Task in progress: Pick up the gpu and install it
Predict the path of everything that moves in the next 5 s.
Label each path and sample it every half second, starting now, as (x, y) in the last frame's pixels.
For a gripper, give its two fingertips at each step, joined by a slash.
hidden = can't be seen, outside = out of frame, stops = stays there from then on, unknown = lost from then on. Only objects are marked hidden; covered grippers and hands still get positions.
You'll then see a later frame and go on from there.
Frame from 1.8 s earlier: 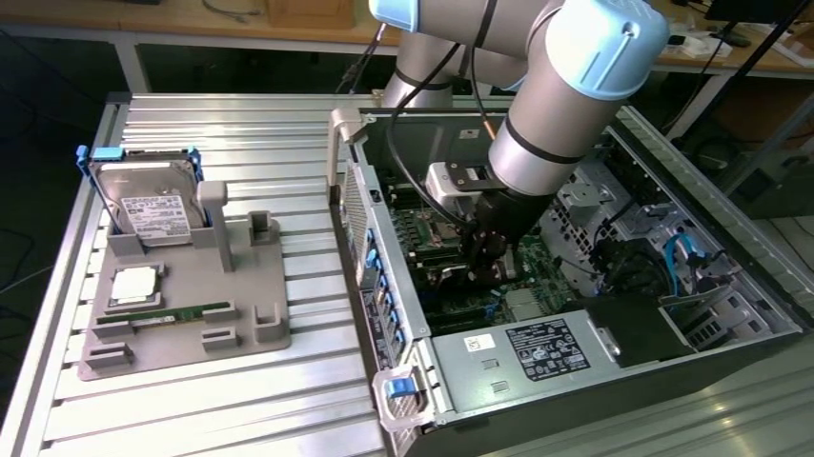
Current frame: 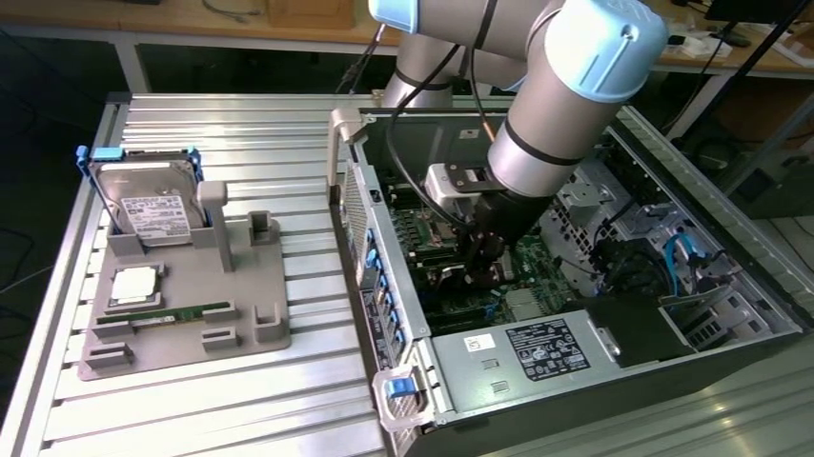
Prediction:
black robot gripper: (478, 288)/(472, 264) (478, 288)/(472, 264) (479, 286)/(472, 262) (481, 283)/(473, 259) (482, 277)/(475, 253) (483, 274)/(476, 250) (484, 271)/(476, 248) (484, 268)/(477, 247) (483, 262)/(479, 253) stops

